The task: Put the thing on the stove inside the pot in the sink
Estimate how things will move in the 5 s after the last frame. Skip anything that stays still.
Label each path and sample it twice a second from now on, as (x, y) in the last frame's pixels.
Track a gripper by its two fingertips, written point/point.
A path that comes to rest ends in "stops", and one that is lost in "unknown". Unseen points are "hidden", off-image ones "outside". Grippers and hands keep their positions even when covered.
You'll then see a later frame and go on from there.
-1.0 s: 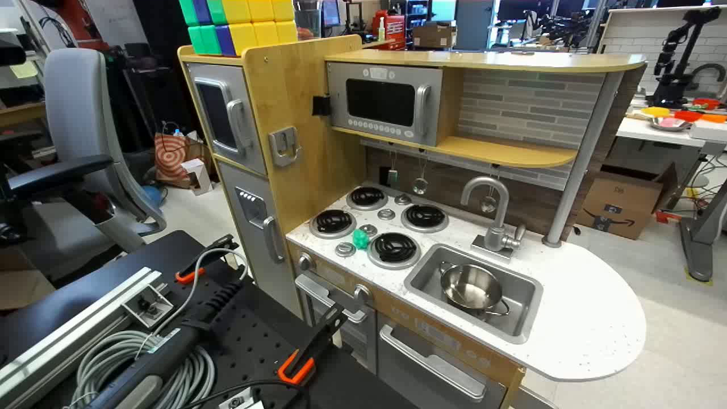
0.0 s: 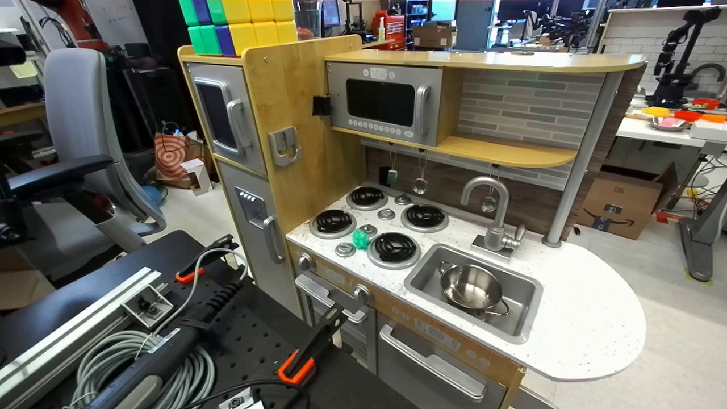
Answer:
gripper: outside outside outside (363, 44)/(276, 47) (383, 138)/(320, 135) (388, 155)/(336, 155) (394, 155)/(343, 157) (378, 172)/(332, 173) (387, 205)/(345, 210) (383, 212)/(346, 216) (382, 209)/(347, 214)

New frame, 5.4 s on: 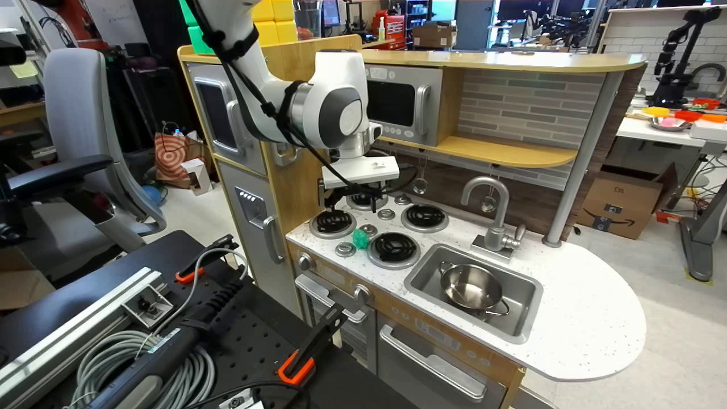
green toy grapes: (360, 239) (360, 239) (360, 239) (363, 237) (366, 236) (370, 234) (408, 247) (447, 261) (456, 268) (466, 275) (473, 284)
gripper: (373, 210)/(337, 217) (370, 209)/(335, 216) (370, 224)/(337, 231) (374, 226)/(342, 233) (378, 232)/(349, 237) (376, 235)/(363, 237) (417, 232)/(403, 233) (457, 264)/(442, 260) (471, 279)/(458, 271) (484, 287)/(473, 277) (484, 287)/(473, 276)

